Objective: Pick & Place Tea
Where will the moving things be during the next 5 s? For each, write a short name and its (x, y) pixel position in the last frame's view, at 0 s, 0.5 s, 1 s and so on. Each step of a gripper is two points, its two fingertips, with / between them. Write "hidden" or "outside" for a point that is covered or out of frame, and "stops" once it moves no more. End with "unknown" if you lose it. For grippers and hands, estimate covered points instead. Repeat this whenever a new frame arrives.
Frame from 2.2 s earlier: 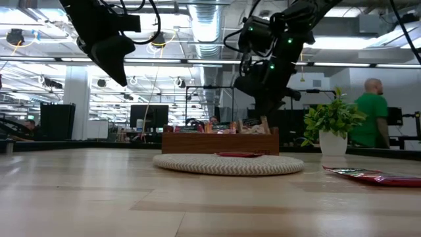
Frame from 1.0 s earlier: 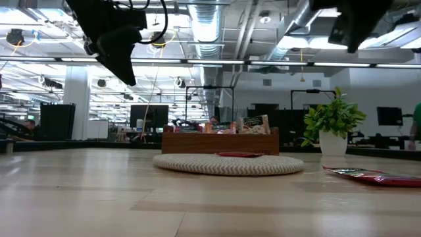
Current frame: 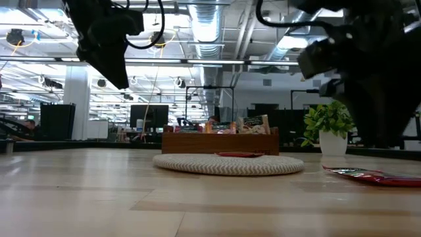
red tea packet: (376, 176) (379, 176) (382, 176) (383, 176) (381, 176) (372, 174) (365, 172) (315, 135) (265, 99) (223, 68) (216, 62)
robot's left gripper: (122, 88)/(126, 88) (122, 88)/(125, 87) (122, 88)/(126, 87) (123, 87)/(126, 87) (123, 87)/(126, 87) (123, 87)/(126, 87) (129, 85)/(133, 84) (138, 81)/(141, 79) (163, 64)/(165, 60) (194, 28)/(196, 20) (196, 39)/(199, 32)
robot's right gripper: (384, 146)/(368, 146) (370, 159)/(354, 157) (389, 175)/(369, 173) (404, 168)/(380, 167) (387, 176)/(369, 175) (383, 178)/(374, 178) (359, 169)/(359, 169) (334, 127)/(334, 127) (269, 66)/(269, 66) (235, 54)/(235, 54) (225, 40)/(225, 40)

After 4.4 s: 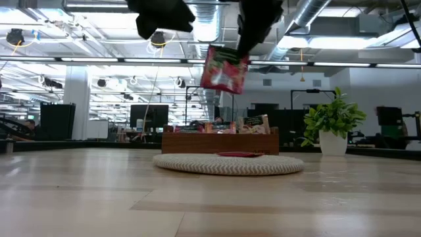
red tea packet: (224, 70) (217, 63) (211, 57) (204, 53) (200, 59) (191, 75) (187, 97) (188, 113) (190, 123) (188, 126) (187, 127)
robot's left gripper: (193, 29)/(195, 21) (194, 37)/(197, 29) (199, 43)/(202, 36) (205, 36)/(207, 31) (205, 34)/(206, 34) (193, 58)/(193, 58) (188, 83)/(188, 83) (187, 100)/(187, 100) (189, 106)/(189, 106) (187, 110)/(187, 110) (186, 111)/(187, 110)
robot's right gripper: (240, 57)/(240, 57) (226, 43)/(226, 43) (224, 39)/(224, 39) (223, 38)/(223, 38) (222, 37)/(222, 37) (256, 53)/(254, 57) (291, 34)/(289, 37) (307, 7)/(306, 12) stops

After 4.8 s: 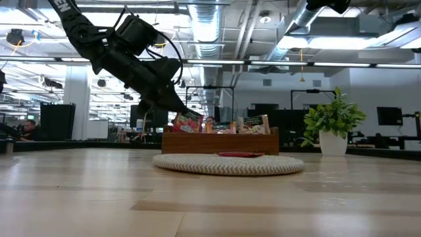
red tea packet: (187, 126) (187, 129) (187, 133) (187, 137) stops
robot's left gripper: (187, 110)/(187, 110) (185, 112)/(188, 109) (191, 93)/(193, 86) (196, 82)/(199, 76) (166, 80)/(170, 76) (123, 63)/(127, 61) (115, 64)/(118, 61) (116, 63)/(119, 61) (117, 63)/(119, 60) (119, 60)/(122, 57) (120, 59)/(123, 56)
robot's right gripper: (308, 4)/(307, 9) (308, 4)/(307, 9) (308, 4)/(308, 9) (314, 35)/(314, 38) (294, 96)/(292, 99) (246, 113)/(246, 115) (250, 119)/(253, 123) (256, 134)/(263, 137) (257, 147)/(264, 150) (255, 148)/(263, 149) (253, 157)/(261, 157)

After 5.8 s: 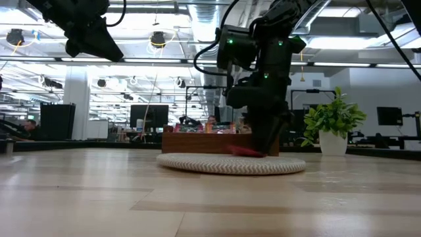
red tea packet: (246, 151) (245, 145) (220, 72) (205, 49) (202, 41) (202, 43) (200, 47) (196, 55) (192, 63) (181, 85) (185, 98)
robot's left gripper: (120, 59)/(123, 56) (123, 56)/(126, 53) (139, 51)/(141, 44) (176, 28)/(178, 18) (189, 24)/(191, 12) (198, 31)/(200, 20) (198, 35)/(201, 24) (200, 34)/(200, 33) (195, 49)/(195, 49) (185, 70)/(185, 70) (179, 84)/(179, 84)
robot's right gripper: (258, 159)/(260, 159) (258, 142)/(258, 142) (234, 74)/(234, 74) (219, 49)/(219, 49) (216, 42)/(216, 42) (216, 42)/(216, 42) (215, 45)/(215, 45) (212, 42)/(212, 42) (226, 54)/(227, 55) (260, 62)/(261, 62) (282, 37)/(284, 40)

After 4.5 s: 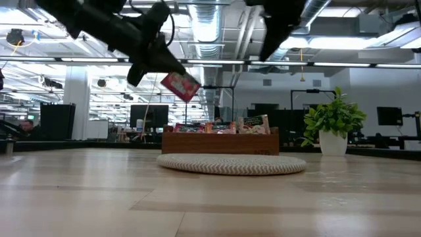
red tea packet: (181, 85) (185, 98) (190, 111) (192, 120) (190, 124) (189, 128) (188, 129) (188, 129) (188, 129) (188, 131) (187, 133)
robot's left gripper: (185, 70)/(185, 70) (179, 84)/(179, 84) (190, 98)/(190, 98) (191, 105)/(191, 105) (189, 111)/(189, 111) (187, 112)/(187, 112) (187, 112)/(187, 112) (187, 112)/(187, 112) (188, 111)/(188, 111) (186, 113)/(189, 110) (185, 104)/(190, 101)
robot's right gripper: (260, 62)/(261, 62) (282, 37)/(284, 40) (287, 36)/(289, 39) stops

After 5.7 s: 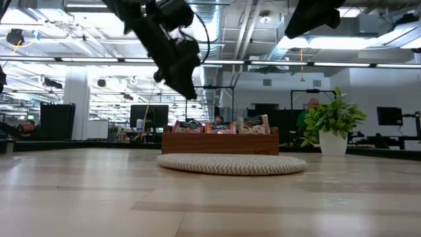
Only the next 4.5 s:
robot's left gripper: (191, 99)/(195, 99) (191, 102)/(196, 101) (185, 111)/(189, 111) (183, 115)/(187, 115) (181, 118)/(186, 118) (180, 119)/(184, 118) (177, 123)/(181, 123) (183, 105)/(186, 105) (180, 121)/(184, 122) (187, 112)/(191, 113)

